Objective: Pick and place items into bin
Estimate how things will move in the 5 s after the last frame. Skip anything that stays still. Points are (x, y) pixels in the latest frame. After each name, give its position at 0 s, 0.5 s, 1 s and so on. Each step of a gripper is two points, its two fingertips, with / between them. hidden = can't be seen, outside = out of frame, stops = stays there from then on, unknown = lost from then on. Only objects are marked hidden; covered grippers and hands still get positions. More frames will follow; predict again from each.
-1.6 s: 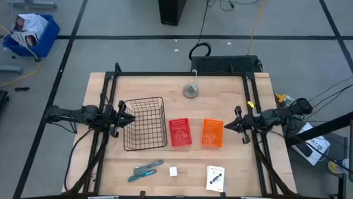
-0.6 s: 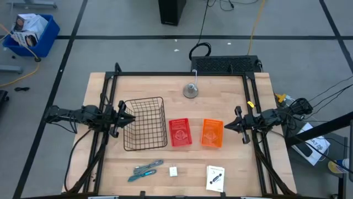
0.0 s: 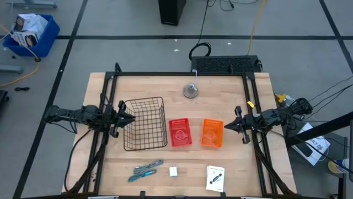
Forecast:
robot's left gripper: (136, 118)/(135, 120) (136, 118)/(135, 120) (136, 115)/(135, 117) (133, 112)/(132, 114) (128, 113)/(126, 115) (133, 127)/(131, 129) (146, 138)/(145, 141) (145, 148)/(144, 150) (148, 140)/(146, 146) (150, 137)/(147, 149) (150, 136)/(147, 149)
robot's right gripper: (224, 127)/(224, 127) (225, 129)/(225, 129) (222, 128)/(222, 128) (227, 126)/(227, 126) (209, 138)/(209, 138) (197, 145)/(197, 145) (191, 158)/(191, 156) (189, 173)/(186, 165) (182, 178)/(180, 168) (180, 175)/(179, 164) (180, 178)/(178, 165)

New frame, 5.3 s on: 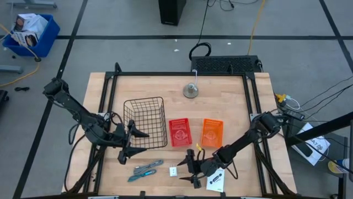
small white charger: (173, 171) (173, 171) (173, 171) (173, 171) (173, 171) (173, 171) (173, 169) (173, 170) (175, 164) (174, 146) (175, 136)
robot's right gripper: (179, 178)/(177, 166) (177, 178)/(176, 165) (176, 177)/(175, 164) (175, 178)/(174, 165) (172, 177)/(171, 165) (172, 175)/(172, 165) (172, 173)/(172, 167) (172, 174)/(171, 167) (174, 166)/(174, 160) (172, 148)/(173, 142) (172, 136)/(174, 130)

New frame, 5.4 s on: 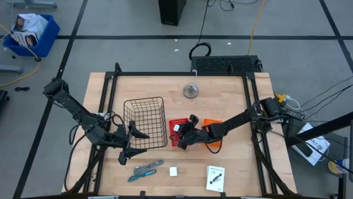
robot's right gripper: (175, 131)/(178, 125) (174, 128)/(177, 123) (175, 130)/(177, 125) (175, 129)/(178, 124) (175, 132)/(177, 126) (175, 134)/(177, 128) (176, 147)/(176, 140) (177, 174)/(175, 166) (175, 182)/(171, 170) (173, 178)/(171, 165) (172, 176)/(171, 162)

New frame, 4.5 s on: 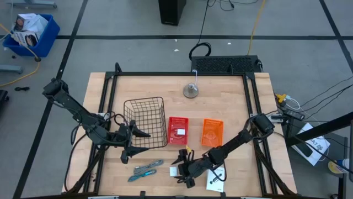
large white charger: (173, 172) (173, 172) (173, 172) (173, 171) (173, 171) (173, 169) (172, 170) (174, 163) (176, 150) (177, 135) (178, 131)
robot's right gripper: (173, 178)/(171, 165) (172, 176)/(171, 162) (174, 178)/(173, 163) (174, 178)/(173, 164) (174, 177)/(173, 164) (174, 174)/(173, 165) (173, 174)/(172, 166) (173, 173)/(172, 164) (174, 154)/(175, 146) (177, 136)/(179, 128) (177, 135)/(179, 127)

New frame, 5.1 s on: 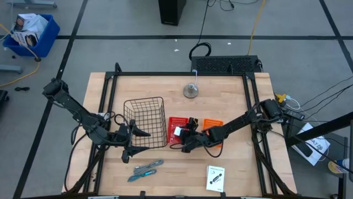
robot's left gripper: (151, 135)/(149, 148) (151, 135)/(149, 148) (151, 135)/(149, 148) (151, 135)/(149, 148) (151, 135)/(149, 148) (152, 134)/(150, 146) (152, 134)/(151, 146) (152, 133)/(151, 145) (149, 143)/(146, 156) (148, 168)/(146, 184) (144, 181)/(144, 195)
robot's right gripper: (177, 135)/(179, 127) (177, 137)/(179, 129) (177, 136)/(180, 127) (175, 139)/(178, 129) (173, 163)/(171, 152) (171, 171)/(169, 162) (169, 173)/(166, 164) (167, 172)/(164, 163) (168, 171)/(166, 162) stops

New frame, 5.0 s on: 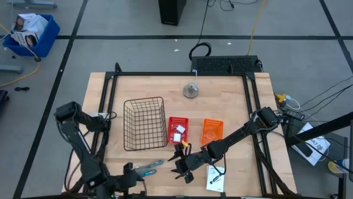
teal box cutter: (142, 175) (142, 175) (142, 175) (142, 175) (142, 174) (141, 173) (145, 174) (152, 172) (150, 153) (147, 142) (145, 131)
robot's left gripper: (144, 182)/(144, 195) (134, 183)/(137, 195) (128, 175)/(133, 185) (130, 174)/(134, 184) (132, 176)/(134, 181) (133, 179)/(133, 179) (135, 182)/(136, 182) (144, 178)/(144, 179) (146, 155)/(147, 155) (137, 135)/(137, 135) (139, 129)/(139, 130)

